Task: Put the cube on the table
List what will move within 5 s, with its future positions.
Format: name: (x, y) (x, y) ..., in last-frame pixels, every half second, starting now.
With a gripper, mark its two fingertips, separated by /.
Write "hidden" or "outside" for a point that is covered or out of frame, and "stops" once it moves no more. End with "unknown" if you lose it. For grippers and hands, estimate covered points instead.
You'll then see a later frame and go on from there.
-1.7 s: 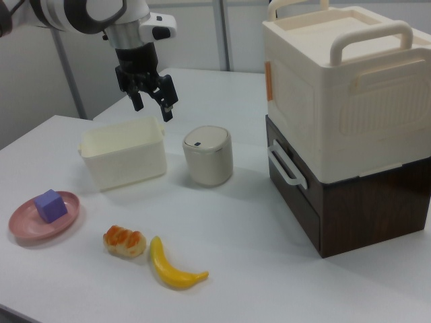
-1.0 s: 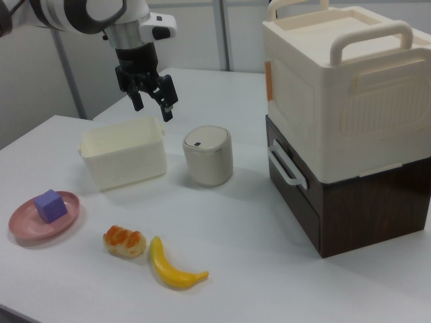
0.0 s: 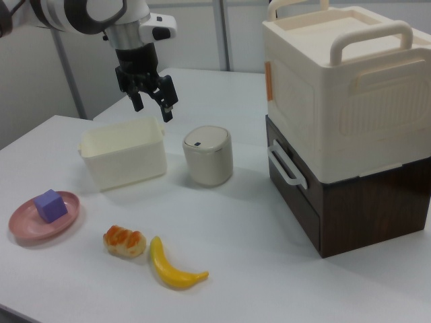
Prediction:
gripper: (168, 120)/(142, 111) (166, 130)/(137, 122) (160, 136)/(130, 129) (158, 135)/(129, 129) (113, 142)/(84, 138) (71, 161)/(45, 158) (58, 185)/(35, 183) (60, 200)/(38, 198) (60, 203)/(38, 202) (58, 209)/(43, 207) (51, 208)/(51, 208)

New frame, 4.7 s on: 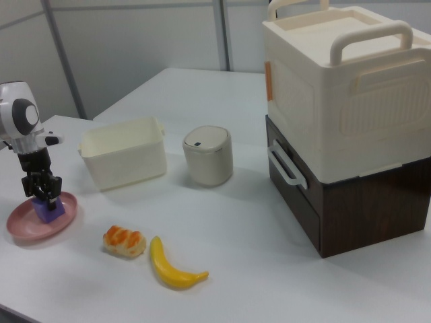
purple cube: (48, 207) (48, 207) (48, 206) (47, 205) (47, 205) (47, 205) (47, 205) (46, 205) (50, 197) (53, 188) (93, 174)
gripper: (53, 210)/(48, 209) (52, 207)/(52, 207) (67, 196)/(52, 194) (65, 192)/(46, 189) (51, 189)/(31, 188) (46, 197)/(27, 196) (46, 200)/(27, 200) (53, 206)/(35, 206) (54, 210)/(43, 210) (53, 202)/(43, 201) (92, 176)/(85, 172)

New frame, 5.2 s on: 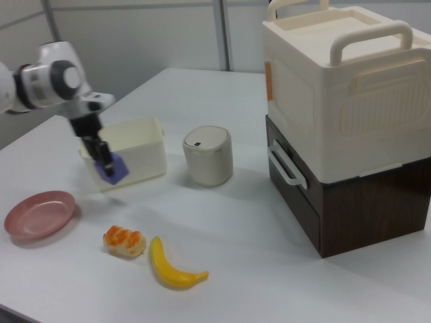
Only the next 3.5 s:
purple cube: (111, 168) (122, 192) (131, 213) stops
gripper: (113, 176)/(106, 171) (152, 180)/(146, 172) (154, 176)/(146, 168) (166, 156)/(154, 147) (169, 129)/(142, 119) (191, 120)/(161, 108) (182, 123)/(153, 113) (181, 124)/(153, 114)

